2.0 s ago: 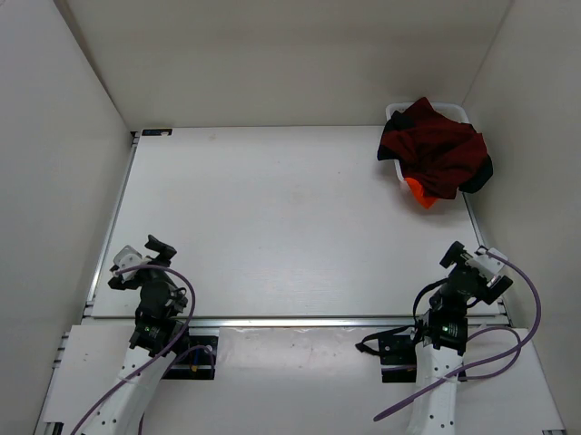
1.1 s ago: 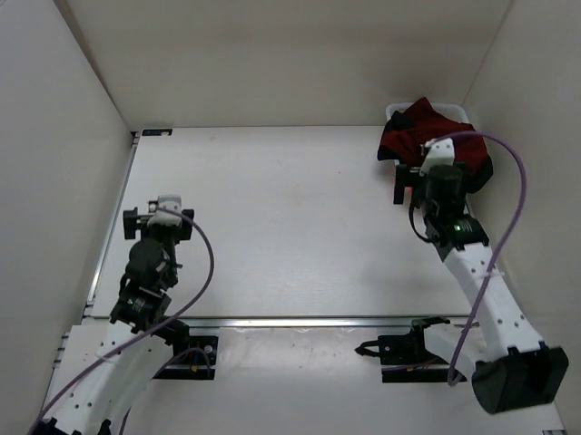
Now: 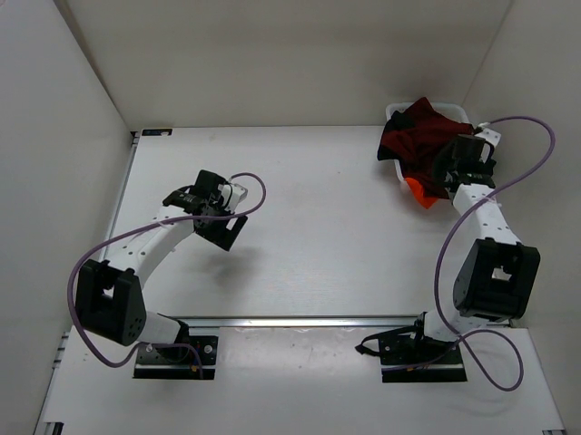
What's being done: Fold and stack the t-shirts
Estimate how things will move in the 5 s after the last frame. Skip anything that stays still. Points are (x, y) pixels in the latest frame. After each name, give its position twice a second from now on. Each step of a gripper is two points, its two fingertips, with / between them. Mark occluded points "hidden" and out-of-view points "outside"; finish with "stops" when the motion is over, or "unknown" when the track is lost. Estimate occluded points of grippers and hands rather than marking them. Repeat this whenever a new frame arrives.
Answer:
dark red t-shirt: (436, 149) (434, 148) (421, 118) (381, 121) (328, 162) (309, 205) (309, 204) (309, 203) (314, 193) (306, 213) (306, 215)
robot's left gripper: (206, 232)/(230, 246) (203, 230)/(227, 244) (200, 228)/(225, 242) (180, 221)/(208, 232) (159, 200)/(190, 210) (176, 214)/(204, 226) (176, 243)/(204, 249) (178, 250)/(206, 256) (181, 250)/(209, 257) (220, 245)/(245, 250) (249, 265)/(273, 269)
robot's right gripper: (443, 171)/(466, 183) (449, 175)/(451, 177) (453, 102)/(457, 102) outside (344, 58)/(356, 56) (323, 175)/(353, 164) (262, 238)/(280, 222) (249, 261)/(268, 244) (268, 232)/(270, 230) (313, 187)/(316, 185) (322, 185)/(325, 185)

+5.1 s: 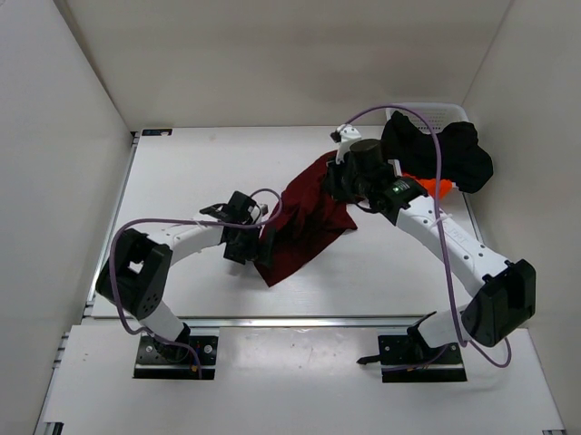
dark red t-shirt: (306, 215) (309, 216) (309, 185) (250, 188) (184, 263) (243, 233) (260, 228) (260, 225) (244, 209) (241, 215) (252, 238)
robot's left gripper: (247, 263)/(271, 266) (270, 253)/(271, 253) (231, 169)/(231, 169) (138, 134)/(138, 134) (169, 167)/(169, 167) (227, 116)/(227, 116) (225, 129)/(225, 129) (204, 133)/(204, 133) (182, 137)/(182, 137) (251, 105)/(257, 110) (180, 143)/(205, 151)
robot's right gripper: (322, 185)/(324, 185) (320, 175)/(322, 174) (379, 149)/(382, 148) (449, 122)/(453, 121) (362, 158)/(368, 155) (316, 192)/(332, 184) (295, 246)/(313, 232) (305, 270)/(319, 251) (303, 265)/(304, 263) (296, 216)/(298, 214) (324, 231)/(325, 230)

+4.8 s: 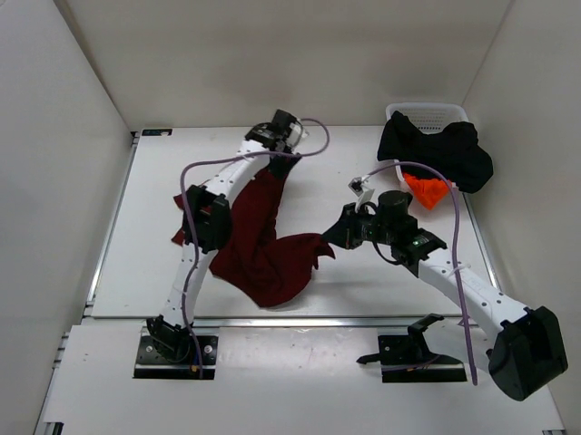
dark red t-shirt: (252, 239) (252, 237) (254, 226) (260, 209) (267, 137) (253, 205) (240, 206) (254, 209) (229, 210) (283, 222) (285, 226)
robot's left gripper: (255, 155)/(274, 173) (164, 190)/(188, 196) (174, 235)/(195, 235) (183, 239)/(183, 239) (182, 114)/(182, 114) (188, 217)/(188, 217) (171, 131)/(171, 131) (183, 207)/(183, 207) (183, 157)/(183, 157) (219, 226)/(219, 226) (220, 230)/(220, 230)
robot's right gripper: (320, 236)/(322, 236) (327, 232)/(329, 232) (329, 235)/(331, 235) (333, 234)/(334, 233) (384, 125)/(385, 126) (362, 237)/(363, 238) (381, 135)/(381, 136) (345, 208)/(346, 210) (307, 205)/(307, 205) (355, 194)/(360, 205) (319, 228)/(349, 213)

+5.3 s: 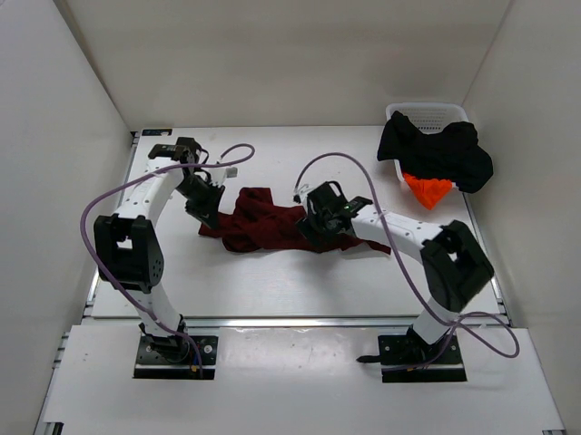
dark red t-shirt: (286, 227) (286, 227) (273, 210) (280, 208) (277, 218) (276, 223) (276, 224) (301, 242) (333, 268) (335, 276) (328, 281)
robot's left gripper: (216, 228)/(216, 228) (215, 229)/(215, 229) (209, 231)/(209, 231) (204, 231)/(204, 231) (212, 259)/(212, 259) (217, 272)/(217, 272) (217, 271)/(217, 271) (216, 262)/(216, 262) (233, 273)/(233, 273) (233, 276)/(233, 276) (235, 278)/(235, 278)
robot's right gripper: (316, 244)/(335, 227) (312, 246)/(316, 243) (284, 202)/(286, 200) (341, 159)/(353, 165) (271, 174)/(289, 168) (253, 228)/(270, 219) (258, 230)/(272, 222) (285, 240)/(288, 238) (333, 268)/(341, 264) (304, 243)/(320, 234) (307, 270)/(324, 260)

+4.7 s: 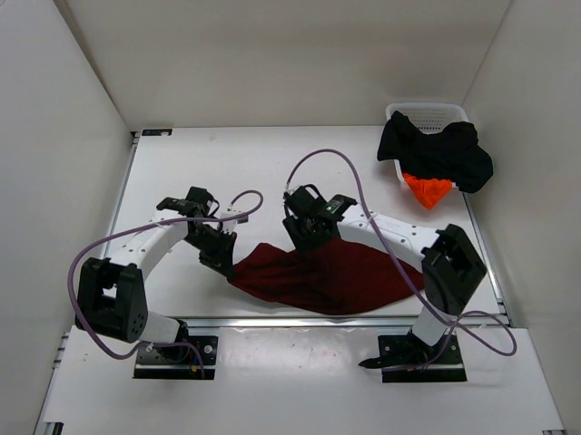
dark red t-shirt: (334, 277) (325, 283) (325, 283) (333, 270) (301, 218) (285, 227) (284, 236) (283, 235) (277, 214) (287, 167) (297, 163)
robot's left gripper: (234, 277)/(234, 277) (235, 278)/(235, 278) (235, 278)/(235, 278) (232, 275)/(232, 275) (198, 190)/(198, 190) (203, 242)/(203, 242) (201, 255)/(201, 255) (199, 255)/(199, 255) (198, 255)/(198, 255) (165, 106)/(165, 106) (193, 207)/(193, 207)
robot's right gripper: (302, 250)/(317, 242) (309, 280)/(326, 270) (309, 283)/(323, 274) (317, 268)/(319, 267) (348, 170)/(351, 169) (364, 278)/(385, 284) (367, 263)/(396, 266) (363, 255)/(387, 254) (365, 249)/(367, 249) (397, 74)/(401, 75) (375, 220)/(378, 220)

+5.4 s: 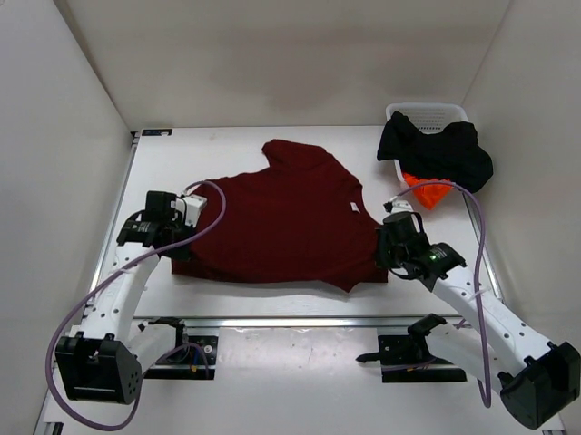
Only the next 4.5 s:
dark red t-shirt: (284, 221) (281, 191) (277, 161) (279, 210) (274, 214) (270, 216) stops
robot's left gripper: (188, 254)/(188, 254) (179, 146)/(179, 146) (159, 131)/(159, 131) (183, 244)/(183, 244) (179, 293)/(179, 293) (175, 274)/(175, 274) (167, 252)/(167, 252) (166, 246)/(171, 247) (144, 261)/(174, 262) (155, 276)/(180, 277)
robot's right gripper: (375, 255)/(378, 256) (379, 124)/(382, 124) (388, 165)/(391, 165) (370, 253)/(373, 252) (374, 257)/(377, 257) (336, 204)/(339, 203) (331, 184)/(333, 183) (326, 179)/(336, 177) (353, 200)/(378, 197) (357, 223)/(369, 224)

